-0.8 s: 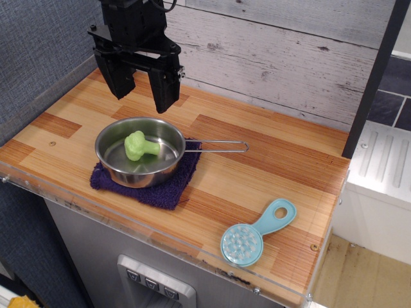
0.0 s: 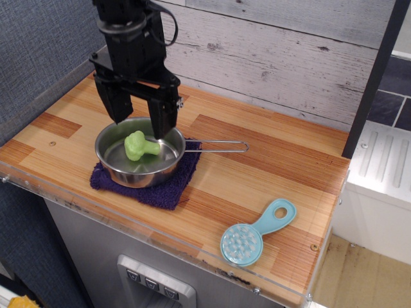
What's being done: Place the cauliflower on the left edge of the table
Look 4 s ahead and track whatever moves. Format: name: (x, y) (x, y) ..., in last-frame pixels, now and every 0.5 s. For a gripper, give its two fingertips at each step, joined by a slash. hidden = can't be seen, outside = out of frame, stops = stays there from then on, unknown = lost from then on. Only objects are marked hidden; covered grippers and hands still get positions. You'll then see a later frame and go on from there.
green toy cauliflower: (140, 146) (140, 146) (140, 146) (141, 146) (143, 146) (101, 108) (16, 110) (22, 123) (28, 135)
black robot gripper: (122, 121)/(161, 137) (118, 130)/(157, 147) (118, 145)/(156, 161) (122, 154)/(157, 169) (127, 155)/(157, 167) (88, 116)/(120, 128) (3, 119)/(34, 128) (5, 124)/(38, 134) (6, 129)/(41, 140)

